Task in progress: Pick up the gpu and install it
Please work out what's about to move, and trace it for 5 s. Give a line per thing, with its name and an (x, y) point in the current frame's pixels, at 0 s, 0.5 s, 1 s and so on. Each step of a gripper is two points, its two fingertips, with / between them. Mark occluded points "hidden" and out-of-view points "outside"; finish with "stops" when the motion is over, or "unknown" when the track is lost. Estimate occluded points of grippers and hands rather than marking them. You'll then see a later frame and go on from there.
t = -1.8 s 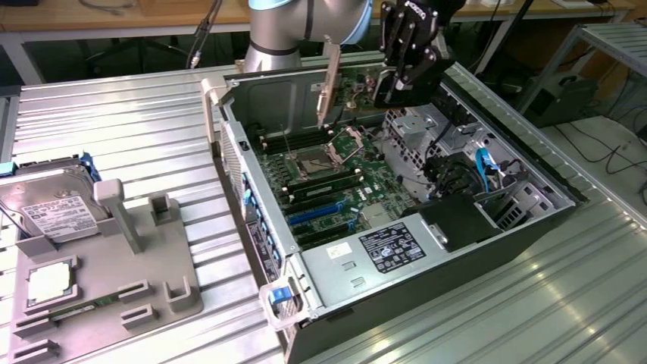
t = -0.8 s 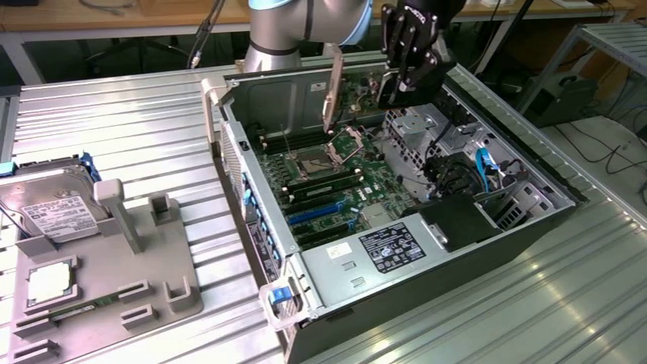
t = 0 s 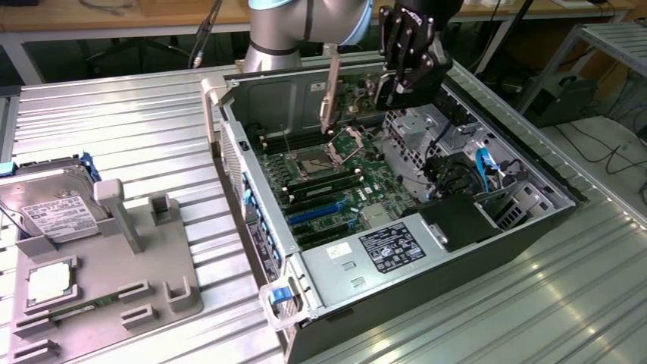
graphics card with black fan: (381, 90) (377, 89) (375, 88) (373, 88) (370, 89) (369, 91) (367, 93) (366, 95) (364, 97) (361, 99) (359, 101)
gripper: (388, 93)/(394, 102) (384, 91)/(390, 100) (383, 90)/(388, 99) (379, 90)/(385, 100) (377, 91)/(383, 100) (376, 92)/(381, 101) (377, 95)/(383, 104) (374, 96)/(380, 105) (372, 97)/(377, 106) (370, 100)/(375, 109) (367, 102)/(373, 111)

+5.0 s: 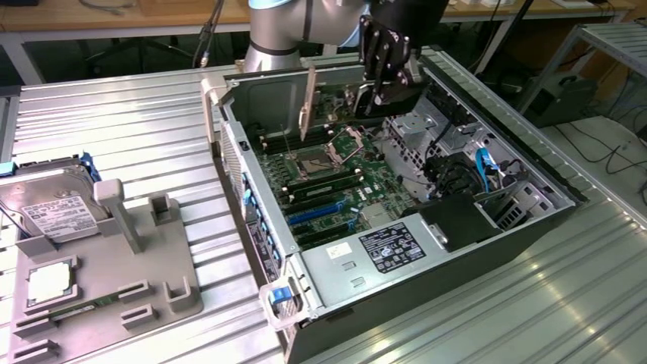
graphics card with black fan: (359, 101) (356, 103) (353, 105) (351, 107) (349, 110) (348, 114) (346, 118) (345, 120) (343, 125) (340, 130) (338, 135)
gripper: (367, 102)/(373, 111) (363, 103)/(369, 112) (360, 104)/(366, 114) (359, 107)/(364, 117) (357, 111)/(362, 121) (355, 114)/(361, 123) (353, 116)/(359, 126) (352, 121)/(358, 130) (351, 126)/(357, 135) (348, 131)/(353, 141) (347, 135)/(352, 145)

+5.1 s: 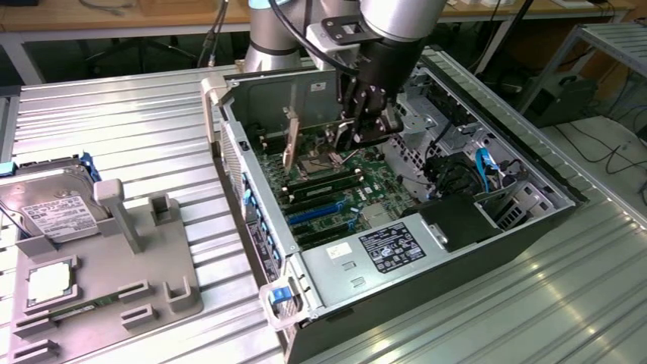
graphics card with black fan: (338, 135) (340, 143) (342, 151) (345, 160) (342, 163) (339, 165) (337, 166) (336, 168) (335, 171) stops
gripper: (347, 136)/(353, 146) (349, 143)/(354, 153) (351, 153)/(357, 163) (353, 160)/(359, 170) (351, 162)/(357, 172) (347, 164)/(352, 174) (346, 165)/(351, 175) (344, 168)/(350, 178) stops

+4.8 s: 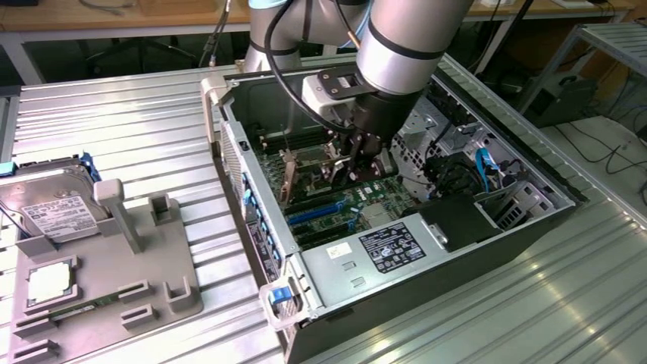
graphics card with black fan: (334, 173) (334, 174) (334, 174) (334, 174) (331, 175) (329, 176) (328, 178) (327, 179) (325, 182) (322, 185) (320, 188)
gripper: (343, 171)/(349, 181) (343, 172)/(348, 182) (343, 172)/(348, 182) (343, 173)/(348, 183) (341, 173)/(346, 183) (338, 175)/(344, 185) (337, 178)/(343, 188) (336, 181)/(341, 190) (335, 183)/(340, 193) (333, 185)/(338, 195) (329, 189)/(334, 198)

